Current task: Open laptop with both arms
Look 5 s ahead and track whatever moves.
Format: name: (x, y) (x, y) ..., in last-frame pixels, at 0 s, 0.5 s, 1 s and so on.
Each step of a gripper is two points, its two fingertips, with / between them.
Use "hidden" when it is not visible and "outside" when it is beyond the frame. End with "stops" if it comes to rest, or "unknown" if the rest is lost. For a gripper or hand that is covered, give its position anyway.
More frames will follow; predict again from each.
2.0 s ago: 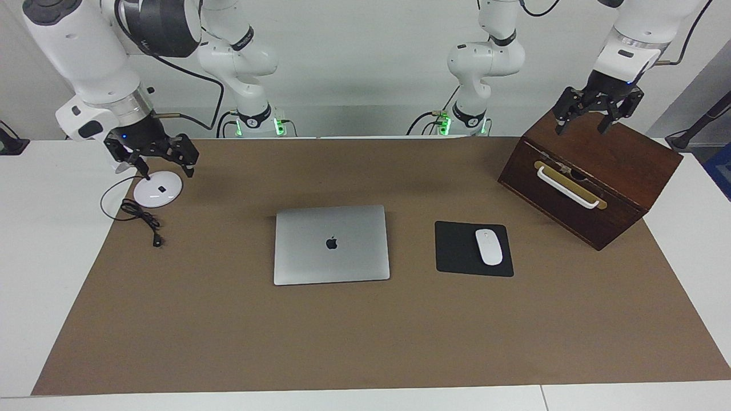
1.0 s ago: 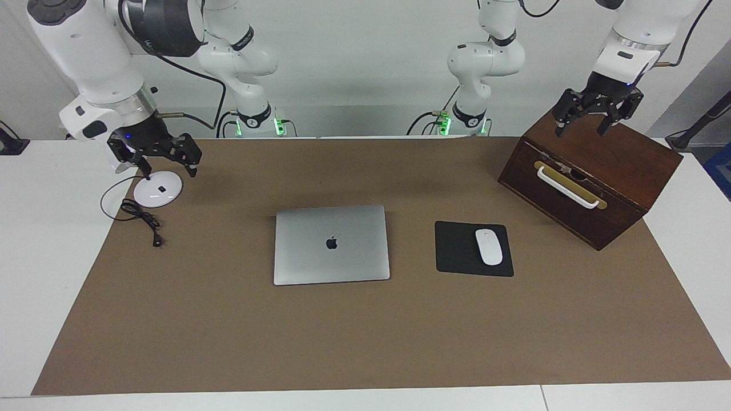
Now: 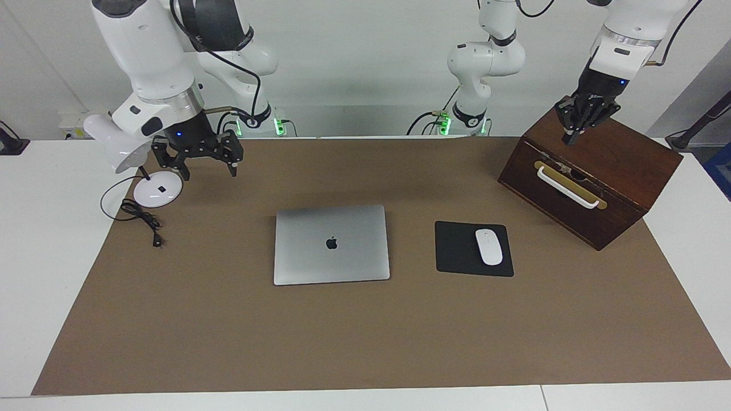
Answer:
robot's left gripper: (569, 141)/(570, 141) (563, 148)/(563, 148) (508, 163)/(508, 163) (465, 165)/(466, 165) (433, 171)/(433, 171) (411, 177)/(411, 177) (394, 183)/(394, 184) (389, 189)/(389, 190) (385, 193)/(386, 193) (377, 194)/(377, 194) (371, 197)/(371, 197)
robot's right gripper: (189, 177)/(232, 174) (219, 186)/(260, 180) (236, 193)/(275, 184) (255, 201)/(290, 191) (264, 206)/(297, 196) (276, 206)/(306, 196) (287, 200)/(316, 192) (294, 200)/(322, 192) (298, 201)/(325, 194) (302, 204)/(327, 197) (304, 208)/(330, 200)

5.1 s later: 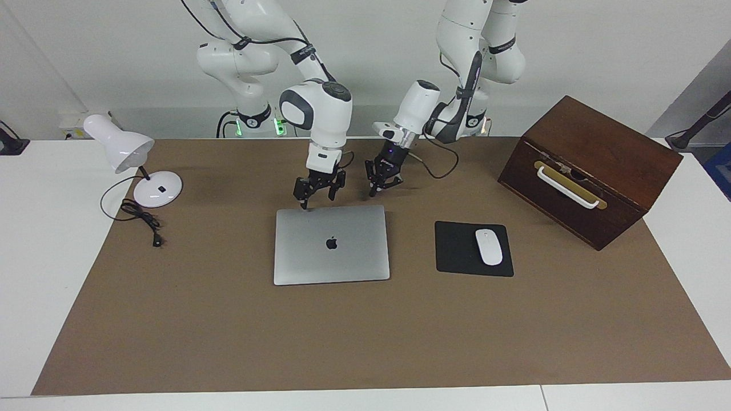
robot's left gripper: (371, 197)/(371, 197) (369, 201)/(369, 201) (368, 205)/(368, 206) (370, 212)/(370, 212) (371, 213)/(371, 213) (372, 214)/(372, 214) (372, 217)/(372, 217) (372, 218)/(372, 218) stops

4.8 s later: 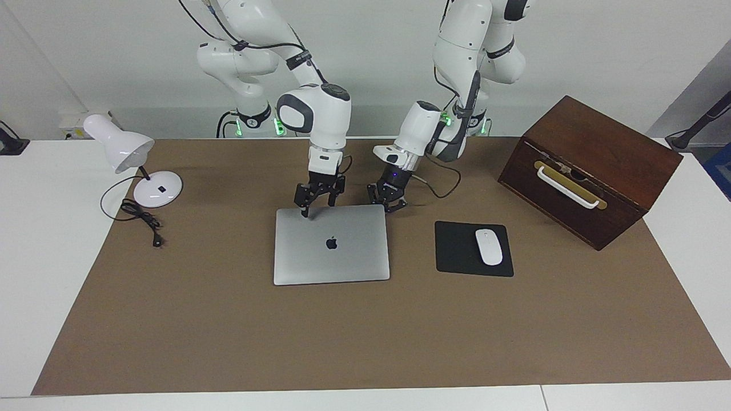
robot's right gripper: (306, 216)/(330, 208) (306, 217)/(330, 208) (300, 223)/(325, 214) (297, 225)/(322, 216) (287, 229)/(313, 218) (280, 237)/(306, 225) (267, 247)/(295, 233) (269, 259)/(297, 243) (266, 267)/(295, 251) (266, 275)/(296, 258) (272, 263)/(303, 245)

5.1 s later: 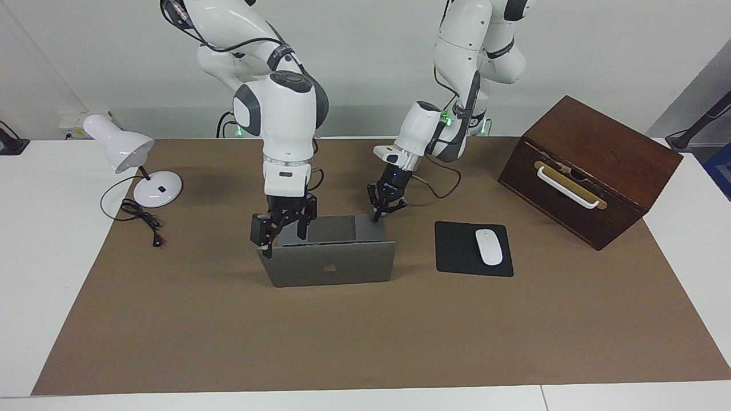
robot's left gripper: (375, 222)/(375, 222) (381, 227)/(382, 227) (381, 225)/(381, 225) (390, 206)/(390, 206) (413, 175)/(413, 175) (451, 156)/(451, 157) (512, 140)/(517, 141) (540, 129)/(580, 132) (556, 136)/(595, 136) (556, 143)/(595, 143) (561, 145)/(599, 144)
robot's right gripper: (268, 256)/(300, 239) (259, 217)/(295, 203) (227, 182)/(267, 170) (222, 165)/(263, 158) (177, 158)/(218, 154) (175, 164)/(216, 162) (186, 159)/(228, 156) (183, 159)/(225, 156) (177, 159)/(218, 157) stops

